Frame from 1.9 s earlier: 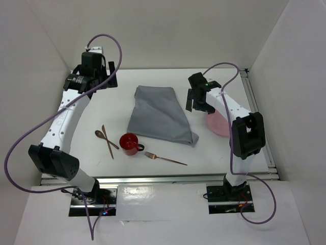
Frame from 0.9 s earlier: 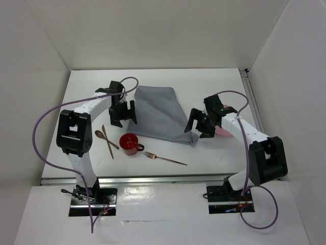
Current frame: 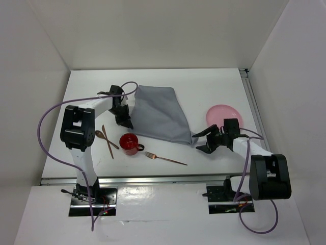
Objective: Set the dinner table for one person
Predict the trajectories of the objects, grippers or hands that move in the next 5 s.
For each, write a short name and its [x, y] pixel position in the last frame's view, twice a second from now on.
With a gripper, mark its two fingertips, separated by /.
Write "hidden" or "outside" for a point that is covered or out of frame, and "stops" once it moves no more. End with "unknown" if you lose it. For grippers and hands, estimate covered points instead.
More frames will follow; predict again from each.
grey cloth placemat: [159, 116] [158, 114] [157, 112] [154, 107] [154, 114] [154, 113] [151, 104] [157, 94] [157, 96] [157, 82] [160, 77]
robot's left gripper: [132, 128]/[132, 128] [130, 117]/[130, 117] [130, 113]/[130, 113] [124, 94]/[124, 94] [124, 111]/[124, 111] [123, 110]/[123, 110] [122, 101]/[122, 101] [110, 72]/[110, 72] [108, 61]/[108, 61] [114, 54]/[114, 54] [118, 83]/[118, 83]
robot's right gripper: [193, 136]/[196, 147] [185, 136]/[188, 145] [186, 139]/[186, 139] [188, 118]/[190, 121] [190, 140]/[197, 150] [188, 135]/[192, 144] [190, 126]/[190, 126] [198, 75]/[198, 75] [207, 71]/[207, 71] [201, 56]/[201, 56] [200, 75]/[200, 75]

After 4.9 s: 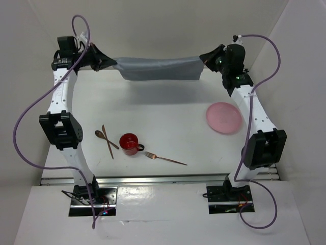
grey cloth placemat: [160, 69] [162, 107] [162, 107] [161, 112] [159, 117] stops
red mug: [130, 144] [130, 144] [130, 144] [130, 144] [130, 144] [130, 144] [130, 144] [133, 143] [162, 108] [183, 94] [187, 96]
robot's left gripper: [116, 63]/[116, 63] [111, 111]/[120, 103] [134, 107]/[134, 107] [133, 115]/[133, 115] [127, 122]/[127, 122] [117, 102]/[118, 101] [115, 125]/[115, 125] [117, 131]/[117, 131] [114, 133]/[117, 131] [106, 115]/[114, 111] [99, 136]/[110, 130]
robot's right gripper: [202, 56]/[202, 56] [195, 110]/[203, 115] [191, 105]/[191, 105] [187, 113]/[187, 113] [185, 123]/[185, 123] [151, 107]/[164, 106] [131, 136]/[142, 130] [137, 137]/[137, 137] [162, 106]/[163, 106] [197, 92]/[197, 92] [195, 96]/[195, 96]

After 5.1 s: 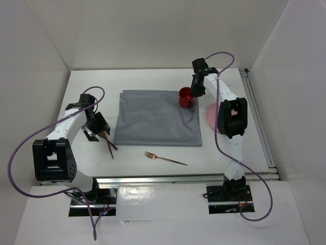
wooden spoon: [106, 139] [106, 139] [106, 139] [104, 137] [105, 136] [108, 134] [139, 122] [178, 126] [185, 125] stops
robot's left gripper: [98, 140]/[108, 134] [103, 144]/[110, 139] [107, 143]/[109, 141] [105, 138]/[106, 138] [106, 140]/[107, 139] [106, 135]/[106, 135] [136, 124]/[136, 124] [180, 129]/[180, 129] [186, 126]/[186, 126] [179, 131]/[189, 128] [163, 123]/[173, 123]
robot's right gripper: [193, 96]/[196, 96] [186, 92]/[199, 95] [188, 82]/[202, 86] [188, 85]/[203, 88] [189, 88]/[203, 91] [190, 88]/[205, 91] [200, 94]/[215, 98] [223, 99]/[238, 107] [226, 123]/[236, 136] [224, 122]/[231, 134] [226, 127]/[228, 132]

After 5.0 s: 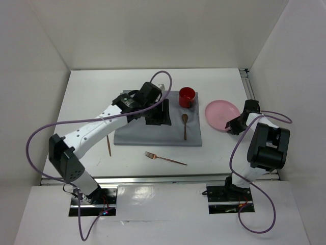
copper knife: [107, 138] [107, 138] [107, 138] [107, 138] [107, 138] [107, 138] [108, 138] [122, 129] [157, 125] [178, 126] [181, 127]
pink plate: [223, 115] [203, 101] [158, 73] [149, 106] [149, 115] stops
robot's left gripper: [160, 123]/[171, 123] [127, 112]/[137, 109] [98, 121]/[108, 114] [96, 144]/[105, 137] [99, 143]/[108, 136] [103, 142]/[112, 137] [107, 143]/[111, 141] [110, 137]/[110, 137] [168, 126]/[168, 126] [180, 128]/[180, 128] [175, 131]/[183, 130]
robot's right gripper: [227, 128]/[228, 131] [232, 117]/[232, 117] [177, 82]/[177, 82] [165, 110]/[165, 110] [166, 119]/[166, 119] [160, 117]/[171, 121] [162, 103]/[174, 106] [184, 95]/[196, 100] [214, 96]/[226, 104] [221, 99]/[232, 106] [216, 106]/[229, 112]

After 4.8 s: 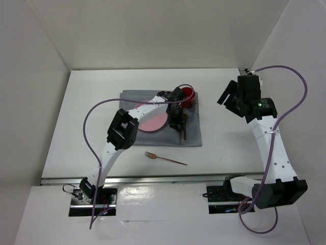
copper fork: [165, 159] [165, 159] [165, 159] [165, 159] [165, 160] [137, 130] [123, 121] [125, 120] stops
robot's left gripper: [179, 131]/[183, 130] [170, 119]/[178, 119] [126, 123]/[132, 121] [124, 122]/[130, 120] [125, 119]/[129, 116] [101, 103]/[107, 100] [90, 108]/[95, 103] [91, 113]/[96, 109] [92, 113]/[97, 109] [91, 110]/[96, 105] [93, 109]/[99, 104]
robot's right gripper: [220, 101]/[233, 109] [198, 123]/[211, 126] [168, 155]/[177, 150] [161, 160]/[167, 153] [162, 158]/[162, 158] [135, 129]/[135, 129] [122, 119]/[122, 119] [127, 115]/[127, 115] [124, 115]/[129, 117] [138, 79]/[155, 84] [204, 122]/[221, 129]

